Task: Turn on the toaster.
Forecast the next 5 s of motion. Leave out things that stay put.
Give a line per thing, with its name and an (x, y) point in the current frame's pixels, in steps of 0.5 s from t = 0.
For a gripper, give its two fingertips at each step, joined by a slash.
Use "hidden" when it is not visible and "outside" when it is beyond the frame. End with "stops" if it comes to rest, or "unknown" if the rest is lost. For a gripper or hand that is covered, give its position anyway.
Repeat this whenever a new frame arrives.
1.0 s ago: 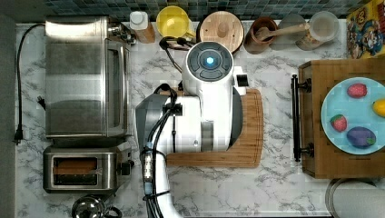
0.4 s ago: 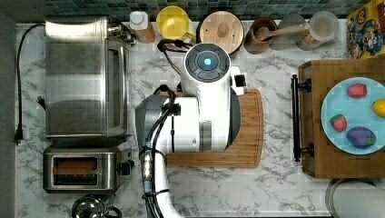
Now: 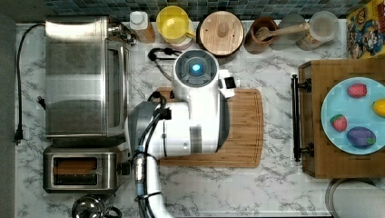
gripper: (193, 108)/(189, 106) (169, 129)/(163, 127) (149, 146)/(144, 146) (137, 166)/(131, 165) (131, 183)/(126, 183) (130, 180)/(125, 180) (128, 172)/(123, 173) (126, 168)/(121, 168) (128, 169)/(123, 169) (131, 167)/(126, 167) (133, 165)/(128, 165)

